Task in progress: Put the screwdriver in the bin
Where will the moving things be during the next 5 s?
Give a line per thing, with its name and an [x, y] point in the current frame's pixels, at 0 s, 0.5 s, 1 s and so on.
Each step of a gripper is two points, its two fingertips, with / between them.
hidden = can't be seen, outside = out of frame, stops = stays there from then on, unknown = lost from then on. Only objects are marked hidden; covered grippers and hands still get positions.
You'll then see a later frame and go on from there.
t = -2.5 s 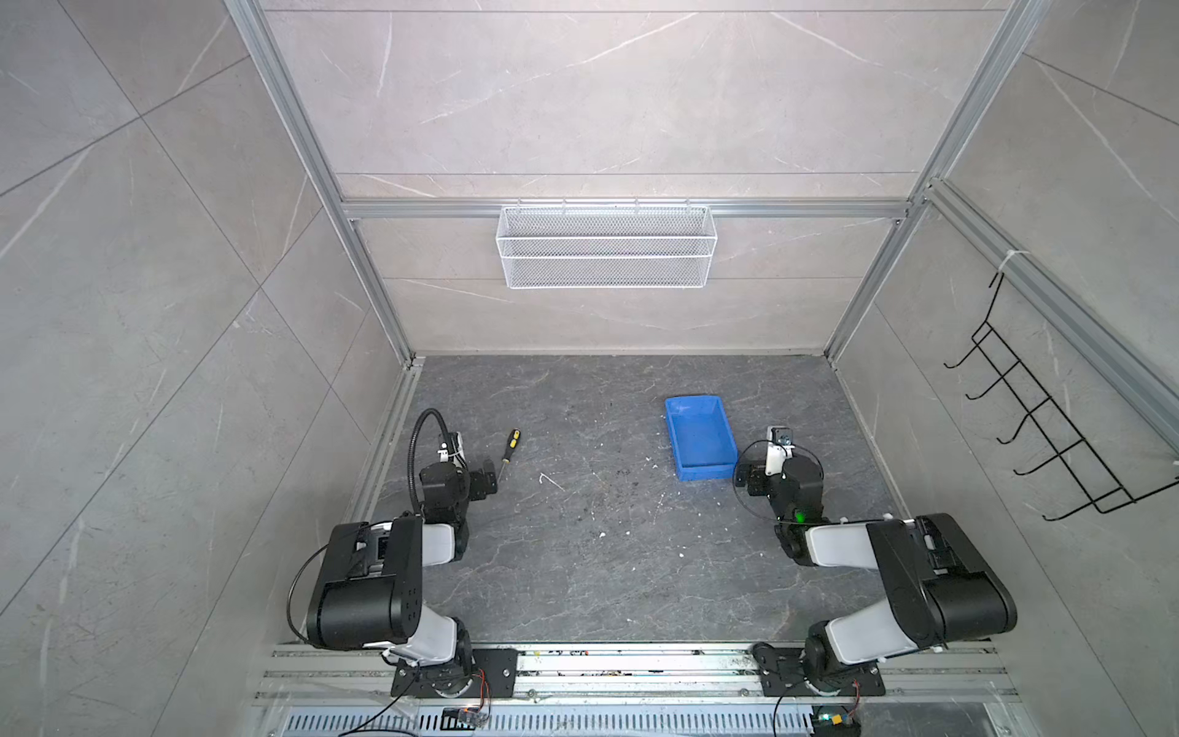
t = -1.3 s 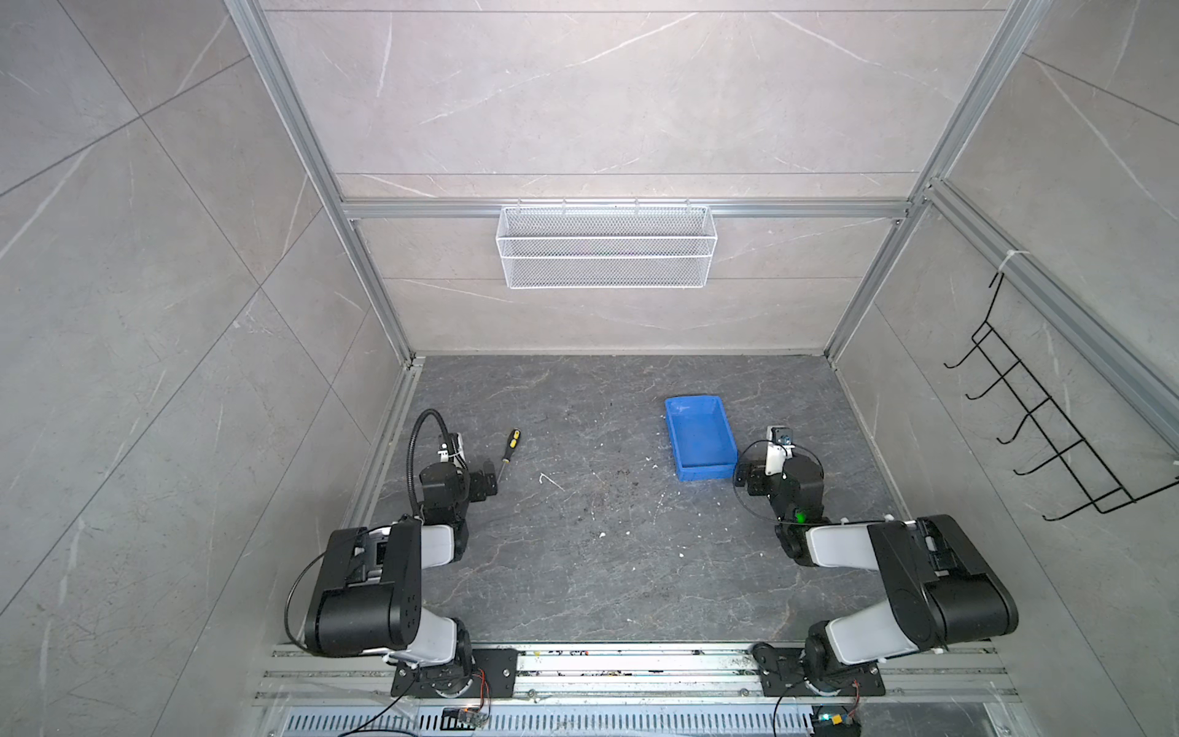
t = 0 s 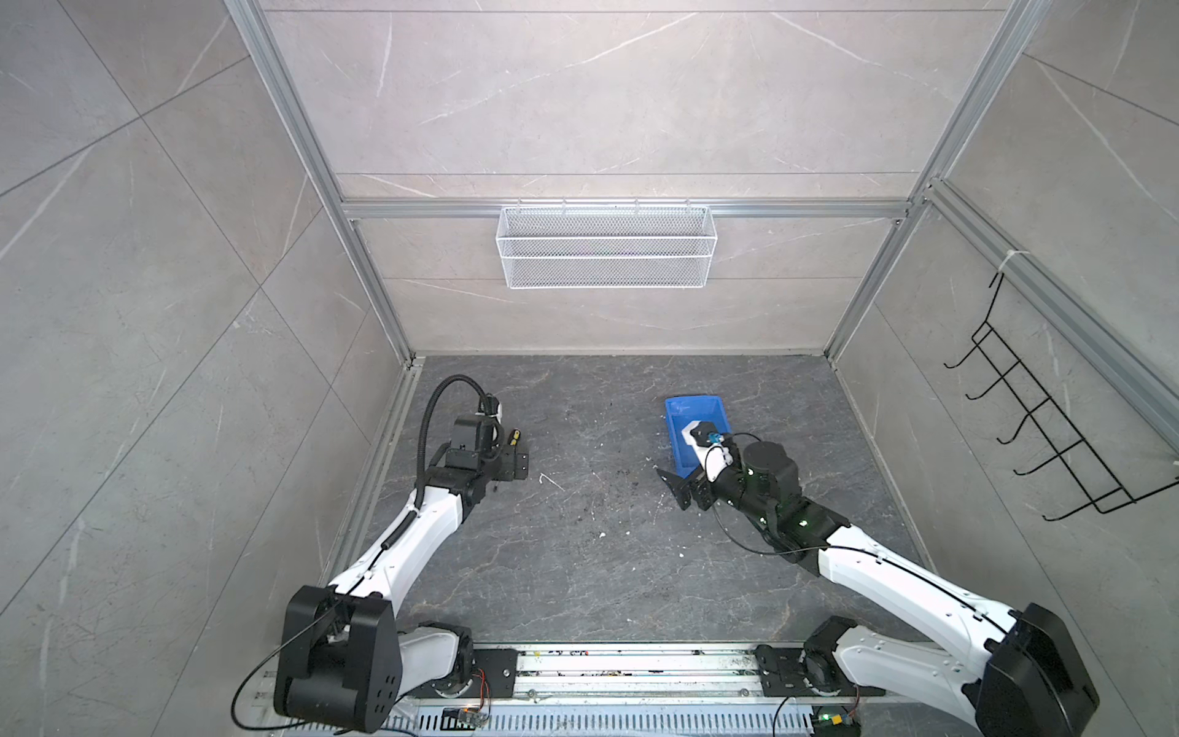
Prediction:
black and yellow screwdriver: [509, 451] [509, 451] [509, 451] [509, 451] [509, 451] [509, 451] [509, 438] [540, 413] [595, 405] [624, 409] [636, 411]
left gripper: [527, 468]/[499, 462] [527, 451]/[499, 447] [527, 444]/[498, 440] [524, 443]/[500, 440] [518, 442]/[504, 440] [516, 442]/[507, 440] [516, 427]/[507, 426] [547, 405]/[538, 398] [597, 402]/[590, 394] [625, 404]/[619, 397] [633, 408]/[627, 397]
right gripper: [656, 470]/[680, 464] [616, 496]/[639, 484] [599, 508]/[622, 493] [598, 510]/[620, 495] [597, 511]/[619, 496] [596, 510]/[619, 495] [599, 505]/[623, 492] [606, 486]/[636, 496] [628, 455]/[628, 448] [630, 445]/[636, 435] [633, 438]/[640, 432]

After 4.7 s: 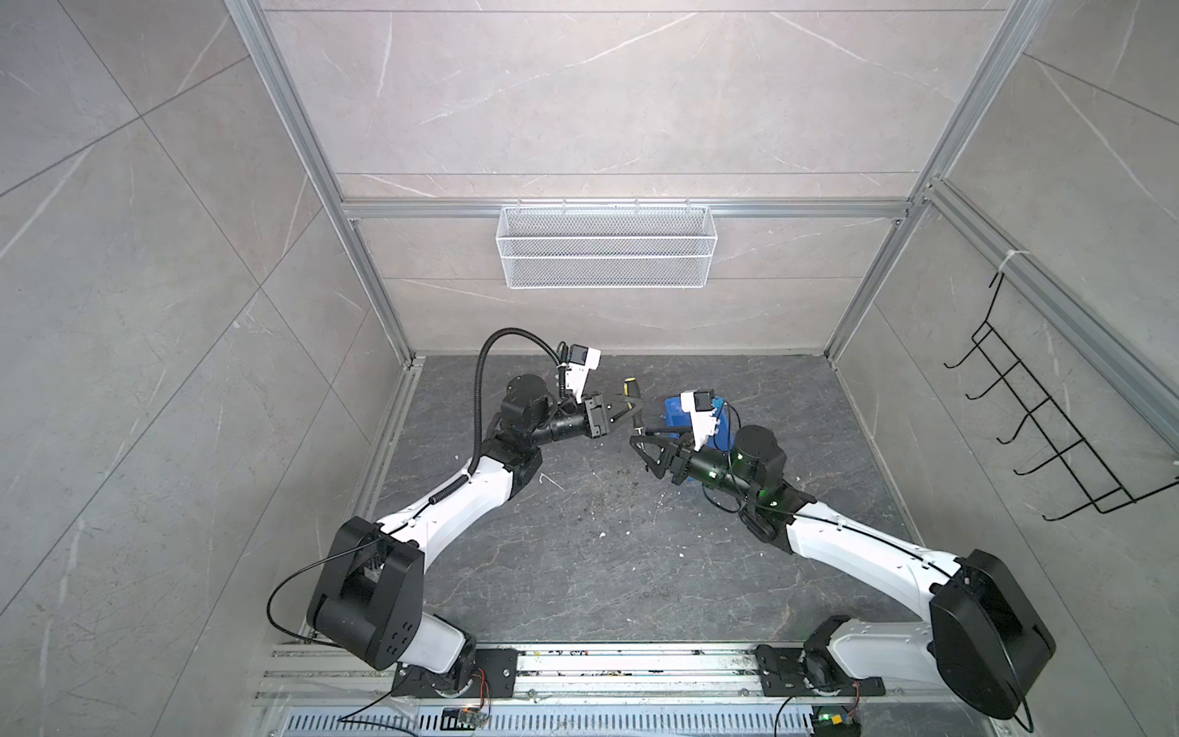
black and yellow screwdriver: [636, 411] [636, 411] [643, 408] [668, 406] [696, 407] hidden hidden [685, 433] stops
left gripper: [636, 405]/[630, 398] [632, 409]/[625, 396] [632, 421]/[621, 399] [647, 457]/[631, 439] [667, 499]/[648, 490] [666, 499]/[648, 490] [663, 499]/[647, 490] [657, 495]/[639, 486] [601, 478]/[579, 472] [545, 469]/[519, 466] [513, 480]/[486, 474]
right gripper: [630, 440]/[639, 429] [636, 437]/[641, 433] [643, 435]/[649, 431] [665, 435]/[672, 431] [691, 435]/[698, 433] [687, 445]/[695, 443] [685, 448]/[695, 446] [679, 439]/[699, 436] [697, 446]/[720, 443] [718, 461]/[743, 458] [733, 479]/[759, 474]

